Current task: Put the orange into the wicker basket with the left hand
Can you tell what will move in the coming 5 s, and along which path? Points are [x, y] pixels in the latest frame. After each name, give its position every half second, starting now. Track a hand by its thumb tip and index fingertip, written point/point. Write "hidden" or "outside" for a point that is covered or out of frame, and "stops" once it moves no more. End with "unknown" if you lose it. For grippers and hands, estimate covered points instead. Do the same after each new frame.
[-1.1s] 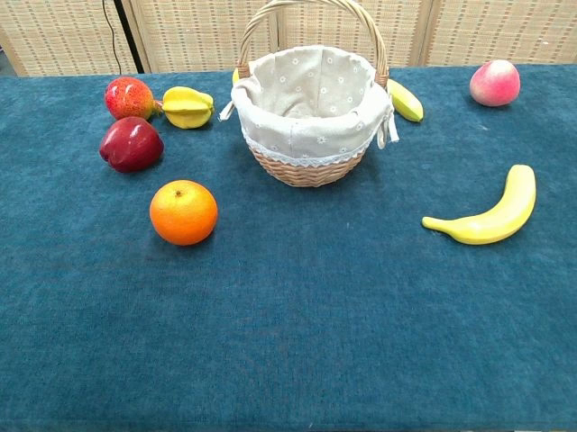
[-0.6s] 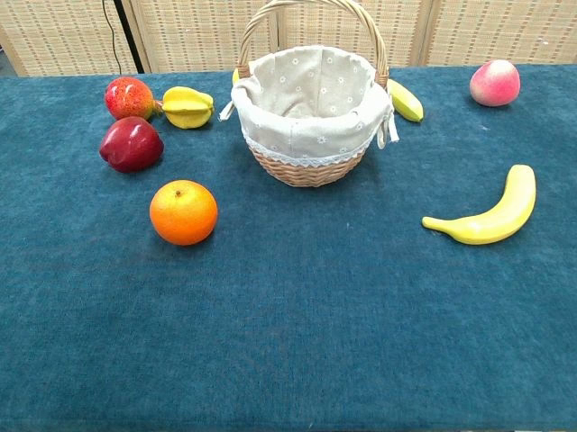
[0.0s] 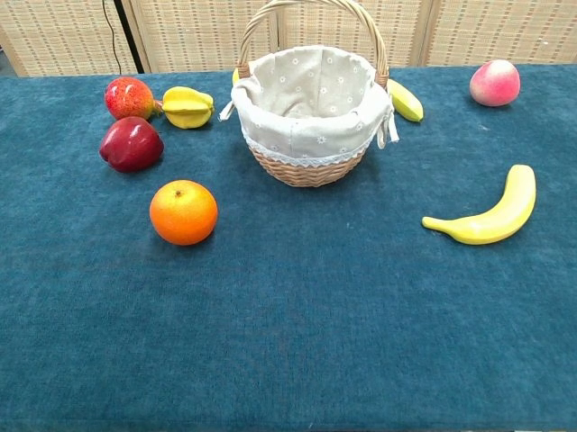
orange: [184, 212] [184, 212] [184, 212] [185, 208] [173, 185] [154, 125] [160, 34] [234, 62] [286, 79] [292, 102] [308, 115]
left robot hand: outside [21, 217]/[69, 88] [128, 254]/[178, 144] [176, 244]/[211, 161] [184, 219]/[202, 163] [170, 161]/[184, 99] [179, 74]/[193, 4] [246, 96]/[263, 41] [275, 103]/[311, 19] [234, 100]/[270, 3] outside

